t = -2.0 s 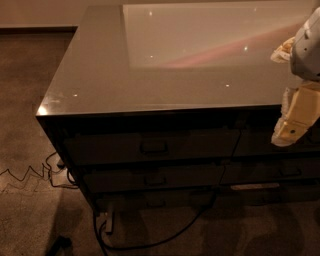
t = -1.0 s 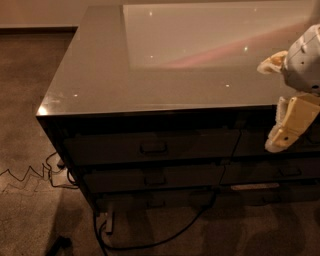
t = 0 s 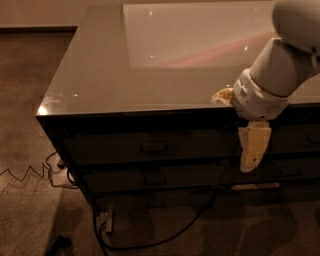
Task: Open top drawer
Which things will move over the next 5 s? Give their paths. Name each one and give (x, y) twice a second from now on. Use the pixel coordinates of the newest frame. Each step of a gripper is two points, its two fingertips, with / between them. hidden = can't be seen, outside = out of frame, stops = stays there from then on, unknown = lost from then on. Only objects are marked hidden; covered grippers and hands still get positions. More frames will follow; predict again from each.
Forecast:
robot gripper: (213, 101)/(245, 169) (208, 98)/(243, 169) (200, 104)/(235, 172) (190, 113)/(224, 175) (181, 122)/(214, 178) (175, 130)/(205, 180) (178, 132)/(204, 186) (179, 133)/(198, 186) (175, 130)/(193, 181) (175, 127)/(189, 176) (180, 125)/(187, 172)

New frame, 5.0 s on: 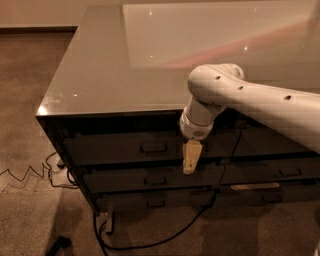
gray drawer with metal handle: (153, 146) (153, 146) (153, 146) (153, 146) (153, 147) (153, 149) (153, 153) (153, 154) (153, 157) (153, 160) (153, 161)
green chip bag: hidden hidden hidden hidden hidden (153, 121) (153, 125) (153, 127) (153, 132) (153, 135) (153, 136)
robot gripper: (180, 125)/(187, 172) (181, 129)/(185, 176) (181, 131)/(183, 177) (184, 138)/(185, 167) (185, 142)/(185, 159) (186, 144)/(186, 153) (186, 147)/(186, 153) (186, 148)/(186, 155) (186, 143)/(186, 167) (185, 140)/(188, 181) (187, 150)/(188, 192)

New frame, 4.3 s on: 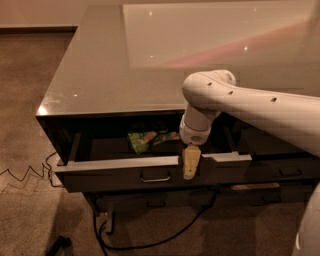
gray drawer with metal handle: (153, 160) (153, 161) (153, 162) (154, 165) (155, 175) stops
green chip bag: (153, 135) (153, 136) (153, 137) (154, 140) (154, 154) (154, 156) stops
robot gripper: (185, 137)/(188, 178) (186, 147)/(188, 188) (188, 156)/(189, 199) (190, 171)/(190, 205) (194, 191)/(194, 201) (195, 195)/(196, 205) (195, 196)/(196, 206) (195, 196)/(196, 207) (194, 185)/(196, 216) (195, 172)/(197, 222) (200, 163)/(203, 212)

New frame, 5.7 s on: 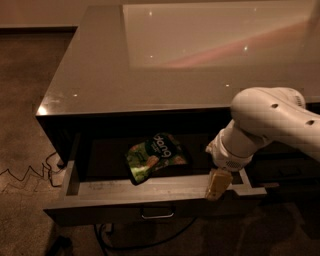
gray drawer with metal handle: (155, 178) (155, 178) (155, 178) (155, 178) (155, 178) (156, 184) (156, 185) (157, 188) (157, 189) (158, 195) (159, 200)
green chip bag: (154, 157) (154, 157) (154, 157) (154, 157) (154, 157) (156, 164) (156, 166) (156, 168) (157, 170) (157, 178) (157, 185)
robot gripper: (206, 151)/(210, 198) (202, 160)/(204, 178) (197, 168)/(199, 172) (193, 173)/(196, 178) (195, 182)/(198, 186) (198, 192)/(201, 197) (203, 197)/(206, 201) (205, 202)/(208, 206) (206, 203)/(210, 207) (207, 194)/(210, 216) (208, 184)/(211, 225)

